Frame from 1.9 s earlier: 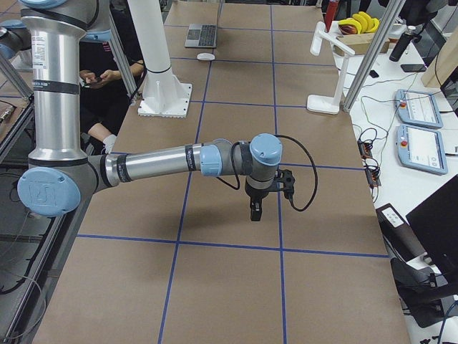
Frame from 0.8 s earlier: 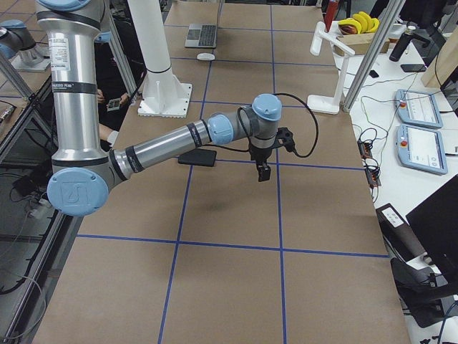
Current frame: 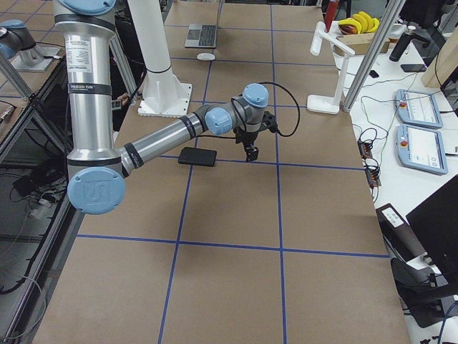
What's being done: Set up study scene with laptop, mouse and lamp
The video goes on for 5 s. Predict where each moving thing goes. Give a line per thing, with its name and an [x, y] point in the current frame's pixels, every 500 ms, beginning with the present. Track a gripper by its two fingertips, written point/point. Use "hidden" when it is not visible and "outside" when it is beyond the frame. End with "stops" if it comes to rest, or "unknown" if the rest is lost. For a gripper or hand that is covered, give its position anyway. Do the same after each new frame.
robot's left gripper: outside outside outside [236, 1]/outside [233, 6]/[221, 4] [231, 10]/[219, 7] [227, 11]/[215, 8] [225, 13]/[213, 8] [223, 14]/[212, 9] [219, 13]/[211, 9] [217, 11]/[214, 9]
robot's right gripper: [238, 144]/[248, 160] [227, 139]/[238, 154] [225, 136]/[233, 153] stops

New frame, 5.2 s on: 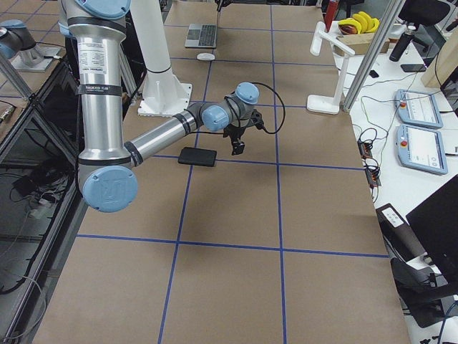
grey laptop: [205, 32] [205, 31] [204, 31] [204, 31] [204, 31] [204, 31] [204, 30] [207, 30] [213, 31] [223, 32] [236, 33]
robot's left gripper: [217, 9]/[215, 9] [217, 8]/[216, 8] [219, 9]/[214, 7] [219, 9]/[213, 7] [217, 9]/[214, 8] [216, 9]/[215, 8] [217, 7]/[216, 7] [220, 2]/[219, 2] [227, 1]/[226, 1] outside outside

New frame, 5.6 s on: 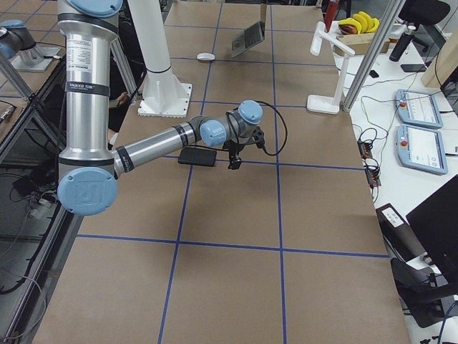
grey laptop: [250, 35] [257, 47] [261, 57] [263, 62] [265, 67] [268, 70] [268, 71] [268, 72] [268, 75] stops
robot's left gripper: outside [266, 12]/[265, 12] [279, 18]/[278, 18] [280, 26]/[279, 26] [282, 31]/[281, 31] [286, 36]/[285, 36] [283, 42]/[282, 42] [285, 43]/[284, 43] [286, 49]/[285, 49] [285, 54]/[284, 54] [285, 54]/[283, 54]
robot's right gripper: [225, 149]/[230, 167] [222, 150]/[227, 169] [221, 151]/[225, 169] [221, 150]/[226, 169] [222, 150]/[226, 169] [222, 150]/[226, 169] [222, 152]/[226, 171] [223, 153]/[227, 173] [223, 155]/[227, 174] stops

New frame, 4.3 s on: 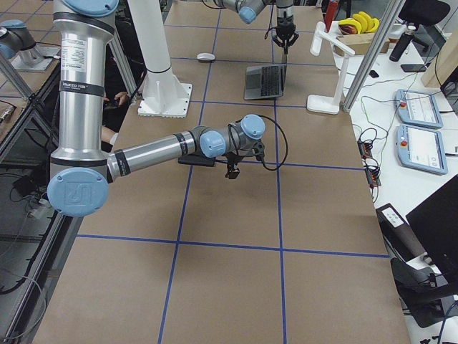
robot's left gripper: [286, 53]/[285, 53] [285, 54]/[283, 55] [289, 50]/[279, 51] [284, 39]/[272, 42] [270, 25]/[258, 31] [263, 21]/[254, 29] stops
robot's right gripper: [224, 156]/[227, 176] [224, 157]/[228, 177] [225, 157]/[229, 176] [225, 155]/[228, 175] [222, 145]/[224, 161] [222, 135]/[224, 151] [216, 142]/[217, 158] [207, 150]/[207, 165] [206, 150]/[206, 166] [207, 151]/[206, 166] [204, 155]/[204, 164]

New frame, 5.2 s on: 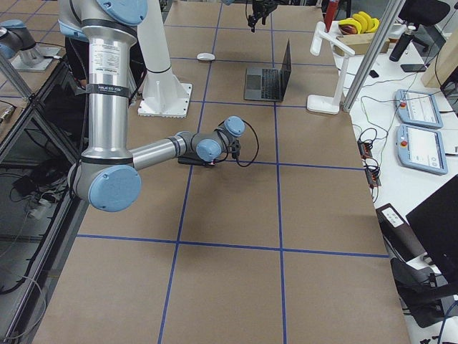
black mouse pad: [198, 157] [198, 157] [198, 157] [198, 155] [209, 152] [222, 147] [244, 127] [254, 119] [265, 112] [270, 111] [265, 123]
robot's left gripper: [262, 24]/[252, 31] [262, 23]/[252, 30] [262, 23]/[252, 30] [262, 23]/[252, 30] [263, 23]/[253, 30] [259, 21]/[251, 28] [252, 21]/[250, 29] [241, 25]/[242, 31] [231, 32]/[232, 39] [222, 39]/[222, 46] [217, 42]/[216, 49]
robot's right gripper: [203, 155]/[203, 165] [202, 155]/[202, 165] [202, 158]/[202, 164] [203, 160]/[203, 161] [210, 157]/[210, 158] [225, 141]/[225, 141] [247, 116]/[248, 117] [267, 100]/[268, 101] [277, 97]/[277, 98] [276, 94]/[276, 95] [271, 89]/[274, 93]

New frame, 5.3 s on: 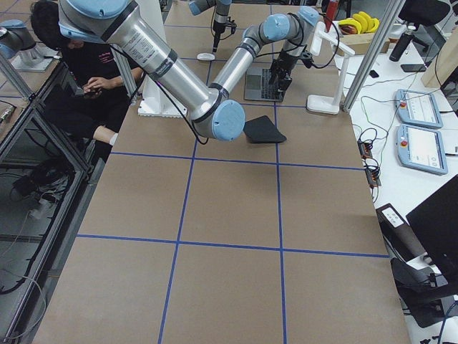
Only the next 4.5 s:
white mouse: [205, 57] [205, 57] [205, 57] [205, 57] [205, 57] [205, 58] [205, 57] [206, 57] [214, 59] [220, 61]
robot's left gripper: [215, 44]/[213, 50] [211, 47]/[209, 54] [210, 50]/[208, 57] [209, 51]/[208, 58] [208, 53]/[206, 59] [206, 54]/[204, 60] [205, 55]/[204, 60] [205, 54]/[203, 58] [211, 54]/[210, 58] [226, 60]/[225, 65]
robot's right gripper: [270, 85]/[275, 95] [271, 87]/[279, 100] [271, 87]/[279, 100] [271, 86]/[280, 99] [270, 85]/[279, 98] [270, 86]/[279, 98] [270, 86]/[279, 98] [269, 86]/[279, 99] [269, 86]/[278, 99] [272, 92]/[281, 106]

